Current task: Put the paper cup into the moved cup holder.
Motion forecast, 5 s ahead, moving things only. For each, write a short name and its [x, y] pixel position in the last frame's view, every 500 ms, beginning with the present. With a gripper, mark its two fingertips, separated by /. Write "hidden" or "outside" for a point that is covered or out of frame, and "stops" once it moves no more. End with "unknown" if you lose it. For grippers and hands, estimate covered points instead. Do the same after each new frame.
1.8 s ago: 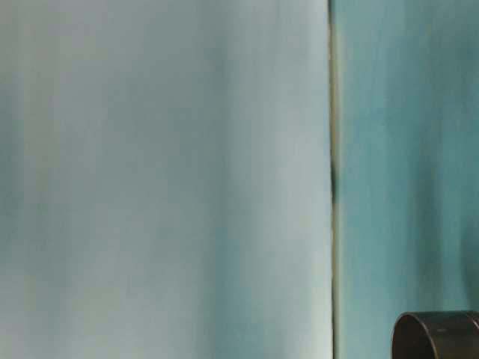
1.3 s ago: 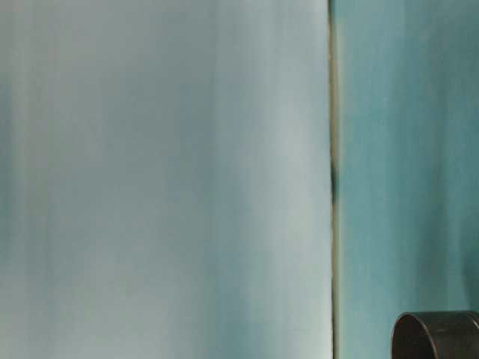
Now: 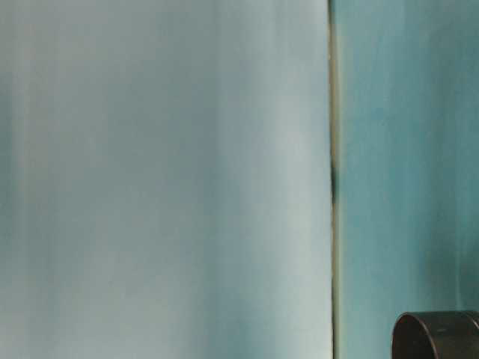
black metal cup holder with handle: [442, 346] [442, 346] [442, 346] [442, 346] [442, 346] [442, 346] [438, 343] [431, 334] [402, 276] [417, 188] [429, 136]
right gripper: outside outside outside outside outside outside outside outside [341, 305]/[334, 298] [368, 233]/[359, 228] [389, 180]/[379, 177]

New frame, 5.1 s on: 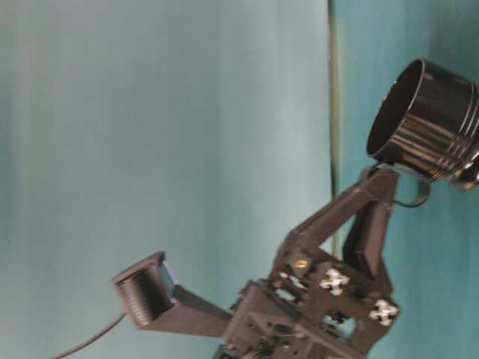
black metal cup holder with handle: [430, 127] [436, 141] [439, 147] stops
right gripper: [392, 171]/[382, 168] [432, 195]/[418, 192] [454, 206]/[434, 205] [467, 210]/[427, 211] [454, 233]/[412, 231] [432, 268]/[395, 259] [432, 271]/[397, 261] stops

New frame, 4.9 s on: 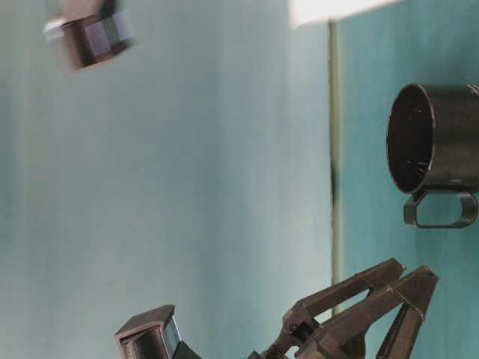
white paper cup: [337, 2] [337, 73] [342, 131] [370, 139] [393, 144] [400, 138] stops
left gripper: outside outside [305, 121]/[305, 111] [341, 127]/[339, 121] [373, 129]/[370, 126] [385, 121]/[379, 113] [382, 142]/[368, 109] [353, 139]/[349, 111] [332, 122]/[330, 97] [308, 115]/[309, 95] [308, 99]/[309, 84]
right gripper: [432, 270]/[398, 263] [434, 275]/[400, 267] [435, 278]/[401, 269] [435, 278]/[401, 269] [435, 278]/[401, 269] [435, 278]/[401, 269] [435, 278]/[401, 269] [436, 280]/[402, 270] [439, 286]/[405, 276] stops

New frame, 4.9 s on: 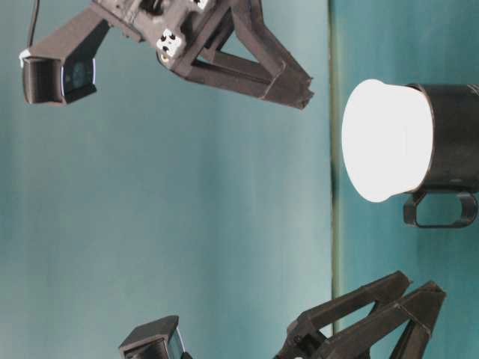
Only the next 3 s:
left gripper: [309, 100]/[311, 85] [300, 94]/[303, 82] [294, 89]/[298, 81] [293, 89]/[298, 81] [289, 86]/[295, 77] [281, 77]/[287, 69] [273, 69]/[279, 60]

